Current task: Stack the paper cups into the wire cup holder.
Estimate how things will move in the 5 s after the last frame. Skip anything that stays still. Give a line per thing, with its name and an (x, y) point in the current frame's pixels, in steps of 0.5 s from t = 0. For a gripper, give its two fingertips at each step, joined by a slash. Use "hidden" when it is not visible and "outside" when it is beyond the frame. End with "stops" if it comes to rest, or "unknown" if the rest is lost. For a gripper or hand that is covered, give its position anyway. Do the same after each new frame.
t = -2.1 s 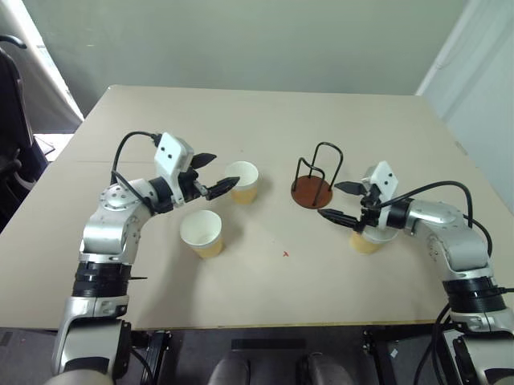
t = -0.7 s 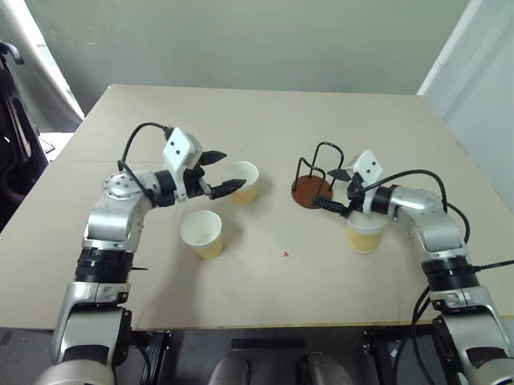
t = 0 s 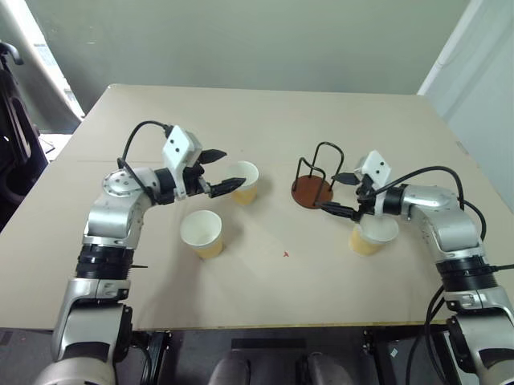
wire cup holder with wooden base: (316, 178) (316, 178) (316, 178) (311, 182) (299, 200) (289, 220) (288, 217) stops
left gripper: (227, 153)/(247, 179) (228, 153)/(247, 179) (226, 161)/(240, 189) (225, 173)/(231, 203) (229, 184)/(229, 217) (231, 192)/(227, 226) (232, 192)/(228, 226) (233, 192)/(230, 226) (234, 191)/(231, 225) (238, 190)/(234, 224) (240, 188)/(236, 222)
right gripper: (331, 177)/(315, 204) (322, 169)/(309, 197) (318, 183)/(316, 189) (314, 188)/(313, 193) (305, 205)/(305, 211) (298, 225)/(297, 231) (296, 219)/(295, 229) (294, 207)/(294, 229) (296, 204)/(297, 225) (318, 205)/(318, 227) (354, 217)/(354, 241)

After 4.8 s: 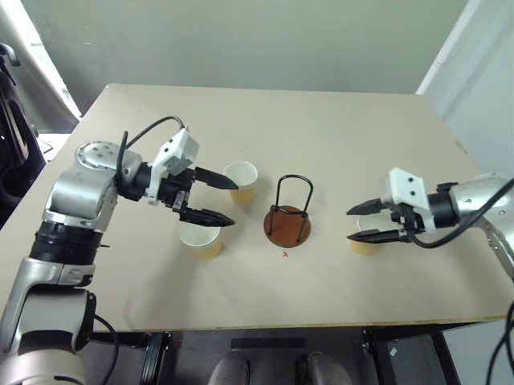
yellow and white paper cup: (373, 233) (373, 233) (373, 233) (359, 204) (344, 176) (325, 157) (311, 171) (302, 185) (295, 200) (288, 214) (287, 214)
left gripper: (239, 188)/(235, 222) (242, 186)/(238, 221) (242, 186)/(238, 221) (241, 186)/(237, 220) (239, 186)/(236, 219) (239, 183)/(235, 217) (237, 165)/(235, 200) (231, 161)/(229, 197) (222, 161)/(221, 198) (214, 161)/(213, 198) (188, 195)/(181, 235)
right gripper: (346, 213)/(346, 237) (366, 223)/(367, 247) (362, 232)/(364, 252) (352, 205)/(350, 222) (342, 179)/(337, 192) (328, 160)/(320, 171) (314, 174)/(306, 185) (306, 166)/(299, 180) (300, 151)/(293, 168) (294, 136)/(288, 156) (300, 146)/(294, 166)

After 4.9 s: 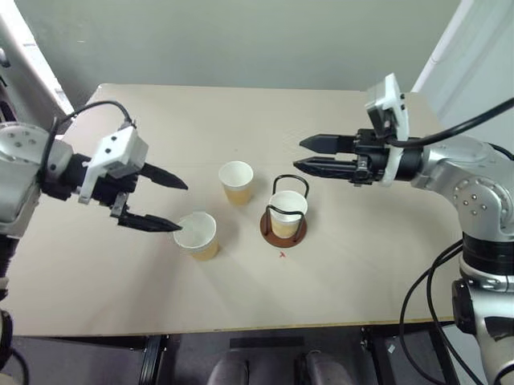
yellow and white paper cup: (197, 235) (196, 236) (193, 236) (194, 236) (199, 237) (211, 223) (244, 179) (274, 170) (281, 174) (283, 183) (288, 201)
left gripper: (189, 188)/(183, 228) (186, 223)/(175, 264) (188, 239)/(173, 281) (198, 240)/(184, 284) (204, 244)/(199, 271) (212, 230)/(216, 240) (243, 182)/(251, 196) (271, 171)/(280, 187) (278, 174)/(287, 191) (281, 183)/(288, 200) (290, 186)/(284, 215)
right gripper: (300, 144)/(293, 164) (301, 156)/(295, 177) (310, 181)/(309, 204) (316, 196)/(318, 220) (319, 199)/(320, 223) (323, 202)/(324, 226) (327, 205)/(328, 228) (329, 209)/(330, 232) stops

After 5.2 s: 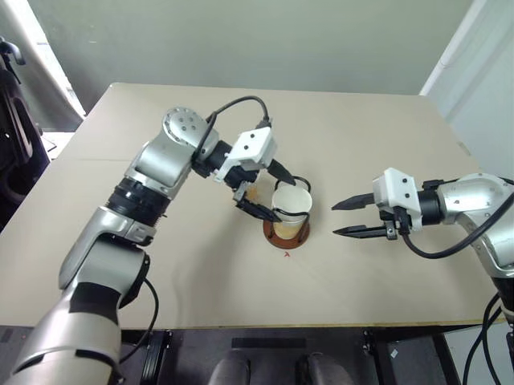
yellow and white paper cup: (244, 182) (244, 182) (242, 180) (240, 178) (238, 176) (269, 155) (286, 136) (290, 159) (291, 186) (291, 190) (292, 207)
left gripper: (296, 184)/(282, 221) (257, 150)/(254, 187) (247, 160)/(246, 189) (243, 172)/(243, 190) (238, 184)/(240, 191) (265, 160)/(270, 171) (280, 139)/(286, 153) (282, 158)/(288, 174) (283, 184)/(287, 201) (284, 190)/(287, 205) (300, 193)/(284, 221)
right gripper: (331, 209)/(333, 232) (325, 206)/(326, 229) (326, 209)/(327, 232) (328, 213)/(329, 236) (329, 217)/(331, 240) (333, 193)/(332, 226) (335, 184)/(334, 224) (337, 183)/(337, 226) (340, 179)/(340, 223) (340, 182)/(340, 225) (341, 184)/(341, 226)

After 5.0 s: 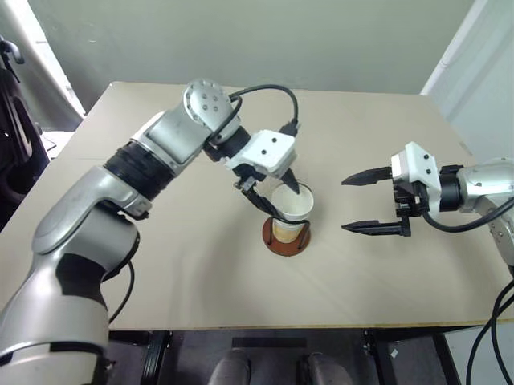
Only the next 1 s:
left gripper: (300, 193)/(284, 221) (312, 113)/(309, 159) (207, 111)/(237, 129)
right gripper: (341, 184)/(341, 226) (343, 176)/(336, 214) (358, 161)/(334, 184)

